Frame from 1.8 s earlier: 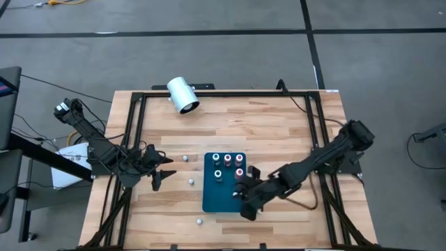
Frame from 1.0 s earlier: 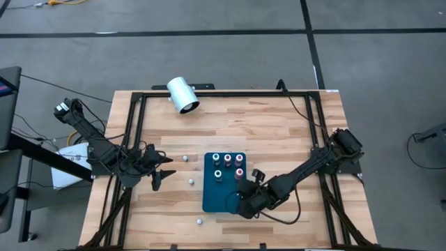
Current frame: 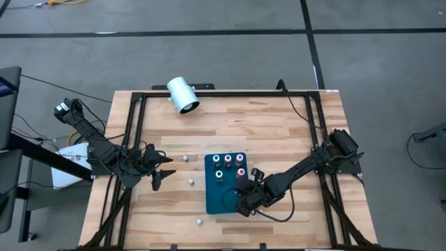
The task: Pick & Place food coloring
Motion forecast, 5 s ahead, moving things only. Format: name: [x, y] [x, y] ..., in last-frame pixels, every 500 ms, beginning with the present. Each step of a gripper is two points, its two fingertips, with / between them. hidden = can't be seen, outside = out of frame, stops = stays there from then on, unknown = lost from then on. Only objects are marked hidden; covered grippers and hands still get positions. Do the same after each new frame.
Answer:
robot's left gripper: [174, 161]/[176, 171] [174, 161]/[176, 171] [174, 161]/[176, 171] [174, 161]/[176, 171] [174, 161]/[176, 171] [174, 161]/[176, 171] [173, 161]/[176, 171] [174, 162]/[176, 171] [177, 159]/[179, 168] [180, 149]/[184, 156] [181, 148]/[186, 155]
robot's right gripper: [240, 192]/[241, 190] [240, 193]/[241, 190] [240, 193]/[241, 190] [240, 196]/[242, 189] [239, 196]/[241, 190] [248, 194]/[250, 188] [271, 194]/[273, 188] [276, 185]/[279, 180] [282, 173]/[285, 168] [286, 167]/[288, 162] [284, 156]/[284, 153]

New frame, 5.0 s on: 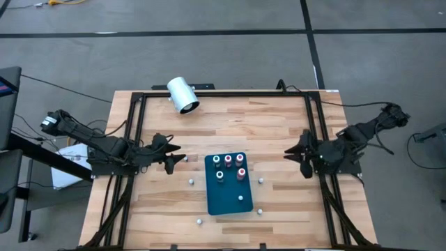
robot's left gripper: [181, 148]/[186, 155] [183, 152]/[188, 159] [177, 151]/[183, 158] stops
robot's right gripper: [284, 156]/[284, 153] [272, 151]/[273, 148] [271, 150]/[271, 147] [271, 150]/[271, 147] [272, 145]/[272, 142] [276, 144]/[276, 141] stops

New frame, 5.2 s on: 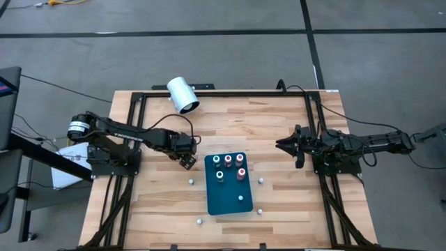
robot's left gripper: [178, 154]/[186, 160] [179, 158]/[186, 164] [180, 158]/[186, 162] [182, 159]/[184, 161] [184, 158]/[186, 159] [191, 160]/[193, 163] [204, 180]/[206, 182] [217, 196]/[219, 199] [221, 197]/[223, 199] [212, 191]/[214, 194] [215, 191]/[217, 194]

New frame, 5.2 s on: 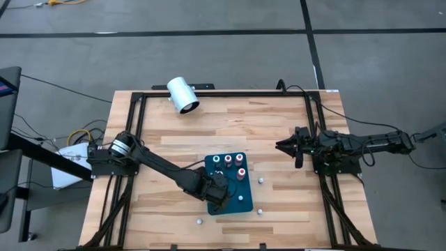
robot's left gripper: [213, 190]/[214, 193] [213, 189]/[214, 192] [213, 188]/[215, 191] [212, 191]/[214, 194] [212, 191]/[214, 194] [213, 190]/[214, 193] [212, 189]/[216, 195] [212, 188]/[215, 195] [206, 185]/[210, 193] [190, 189]/[195, 196] [186, 184]/[190, 191]

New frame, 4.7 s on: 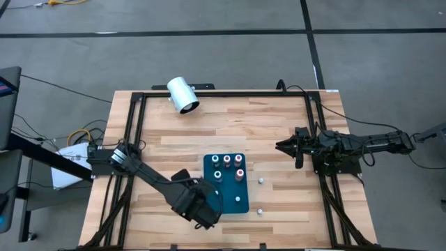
robot's left gripper: [191, 187]/[196, 194] [182, 181]/[186, 188] [180, 181]/[184, 187] [185, 185]/[188, 192] [186, 183]/[190, 189] [187, 178]/[192, 187] [185, 176]/[192, 184] [186, 178]/[192, 187] [188, 181]/[193, 190] [189, 179]/[195, 188] [190, 179]/[195, 186]

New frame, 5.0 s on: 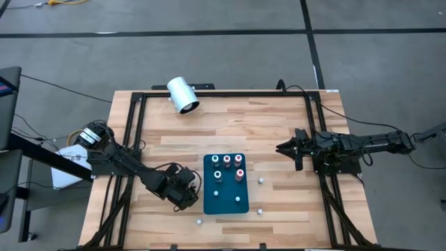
white bottle cap: [191, 182] hidden hidden [193, 181] [200, 182] [208, 181] [211, 182] stops
robot's left gripper: [190, 180]/[195, 186] [194, 184]/[196, 186] [195, 184]/[196, 186] [194, 182]/[195, 184] [202, 183]/[203, 185] [211, 183]/[212, 184] stops

